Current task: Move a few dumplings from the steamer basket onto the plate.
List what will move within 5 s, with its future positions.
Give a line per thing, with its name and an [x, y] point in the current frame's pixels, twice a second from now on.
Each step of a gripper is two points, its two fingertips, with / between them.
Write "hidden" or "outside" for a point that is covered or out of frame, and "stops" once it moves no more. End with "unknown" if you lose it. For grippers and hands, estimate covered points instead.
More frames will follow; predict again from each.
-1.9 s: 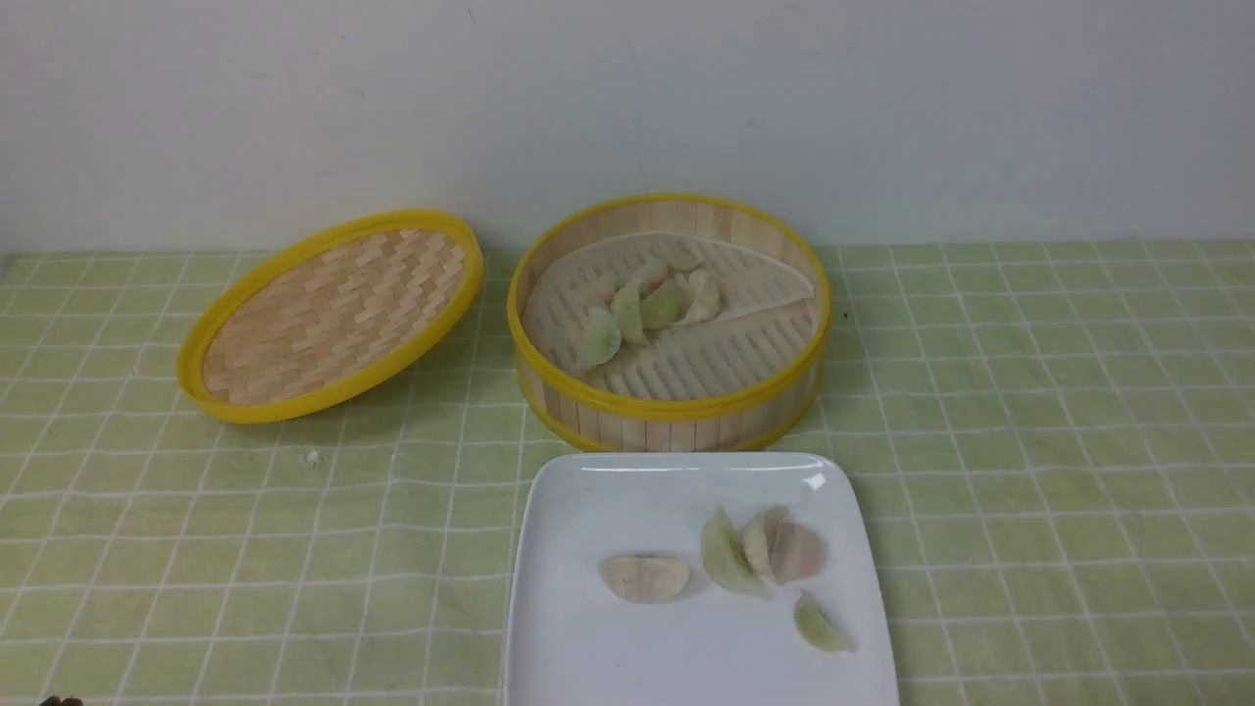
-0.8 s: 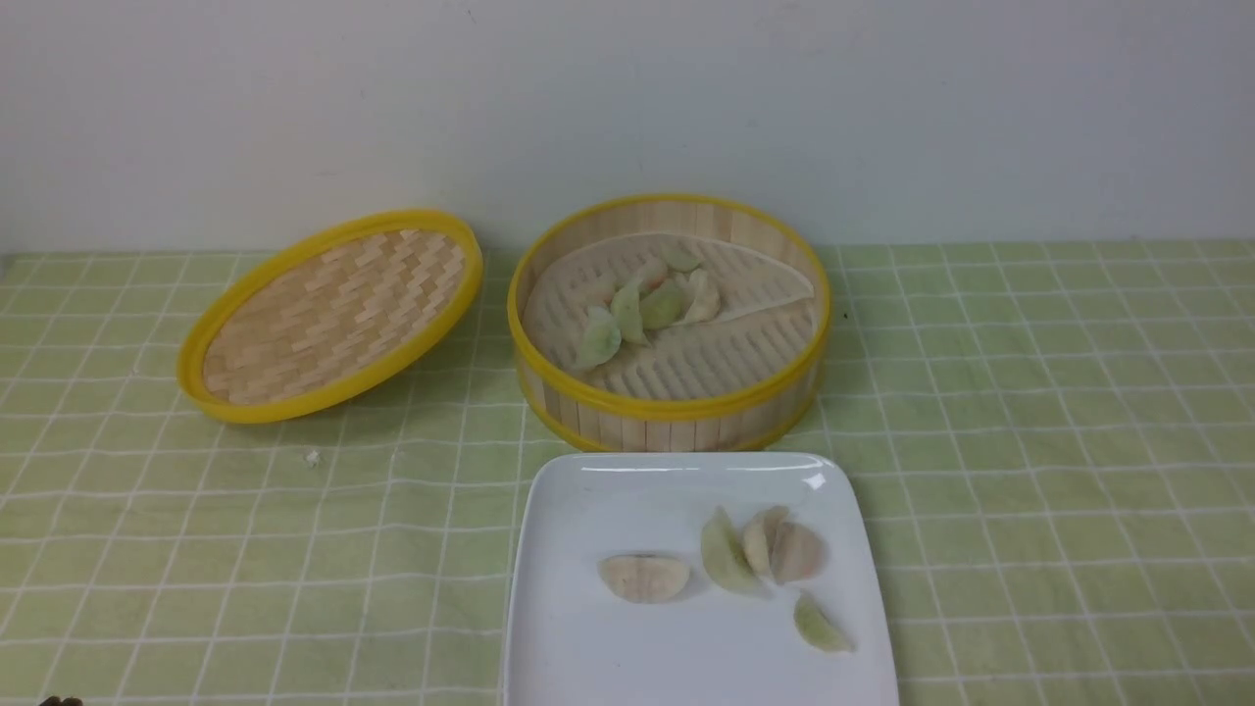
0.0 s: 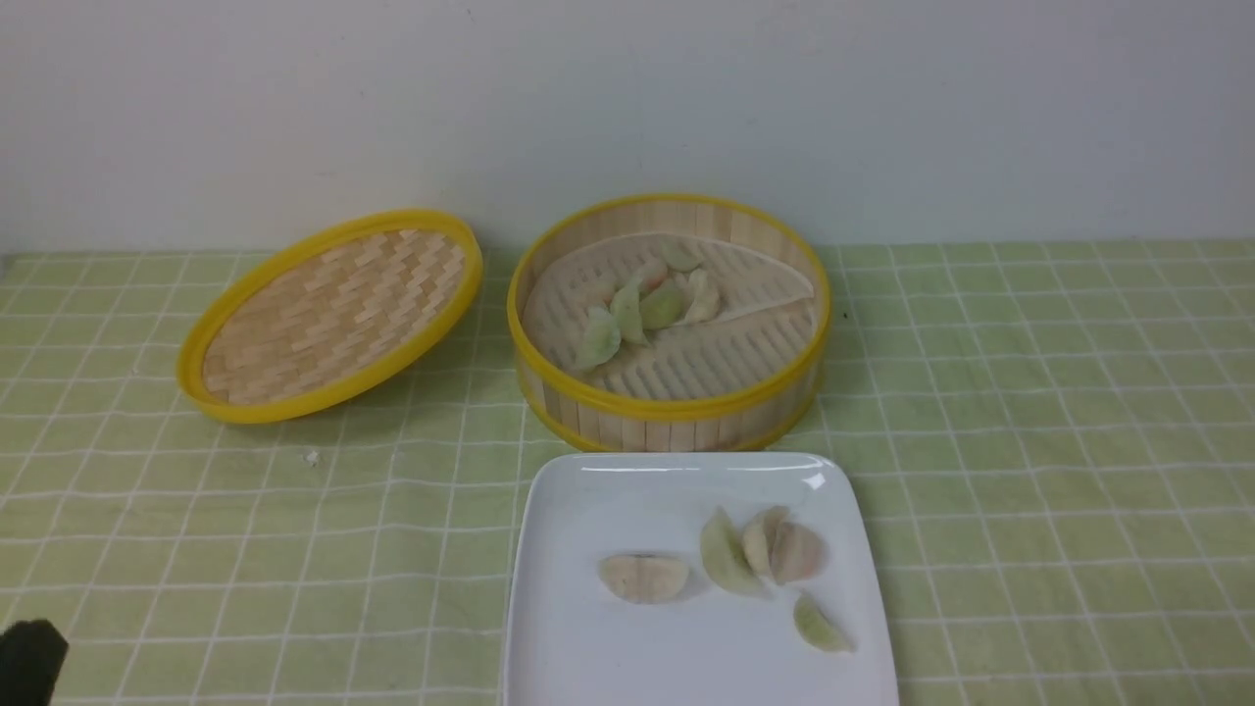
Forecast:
pale green dumpling: [598, 339] [598, 339] [598, 339] [598, 339] [595, 341] [588, 344] [613, 235] [579, 401] [583, 515] [583, 531] [582, 531]
robot's left gripper: [49, 655]/[49, 655] outside [141, 289]/[141, 289] [551, 296]/[551, 296] [597, 328]/[614, 336] [573, 330]/[622, 353] [603, 234]/[633, 245] [582, 385]/[615, 398] [591, 503]/[622, 519] [615, 254]/[684, 271] [610, 281]/[667, 297]

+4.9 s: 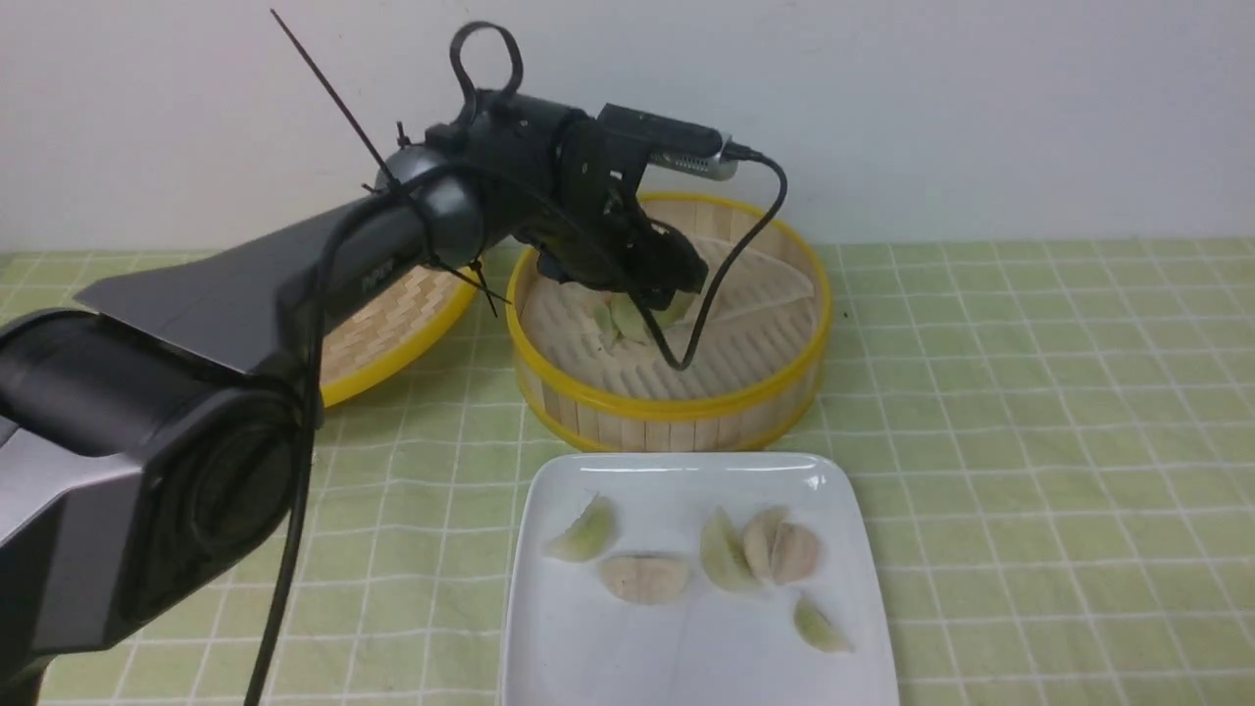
large green dumpling: [627, 310] [627, 310] [604, 277] [576, 466] [602, 659] [625, 669] stops
robot's left gripper: [610, 275]/[669, 291] [632, 296]/[656, 303] [603, 240]/[628, 248] [582, 315]/[611, 325] [615, 631]/[641, 648] [617, 559]/[679, 601] [606, 193]/[607, 193] [599, 292]/[644, 304] [597, 322]/[637, 332] [591, 274]/[607, 278] [550, 261]/[567, 268]

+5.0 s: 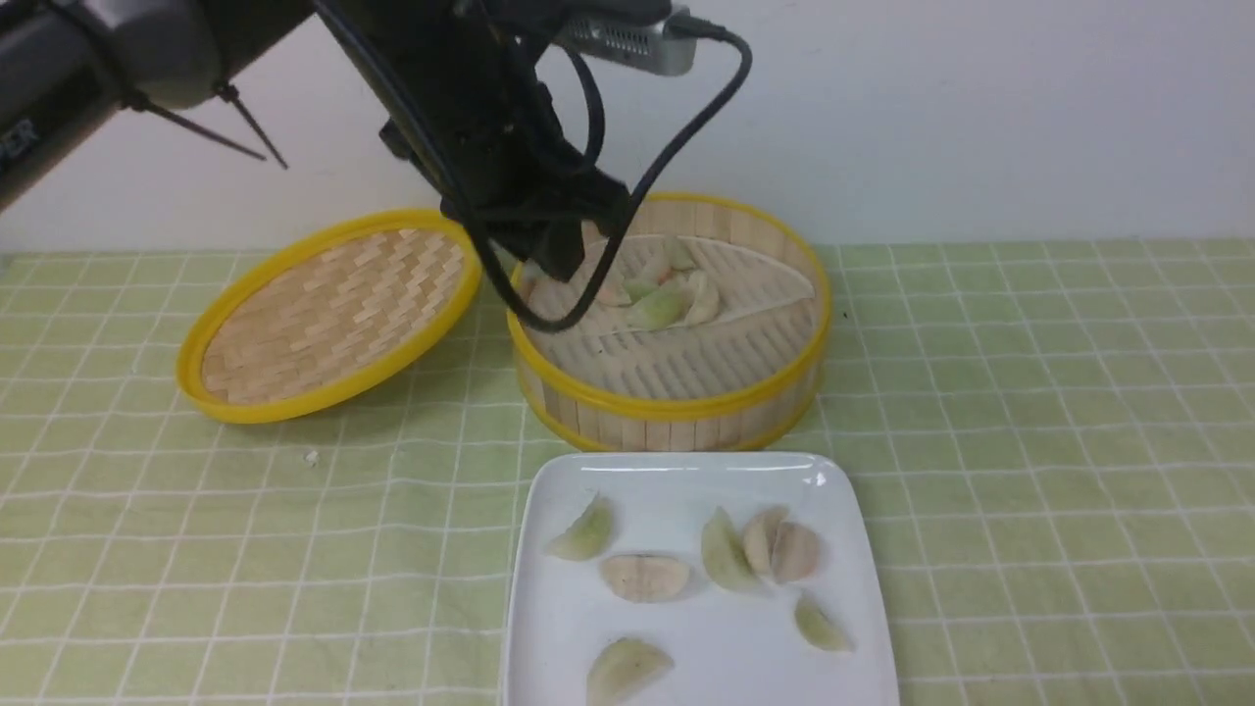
robot's left gripper: [550, 261]/[567, 268] [543, 591]/[560, 600] [551, 559]/[616, 590] [510, 346]/[512, 347] [11, 195]/[11, 195] outside outside outside outside stops

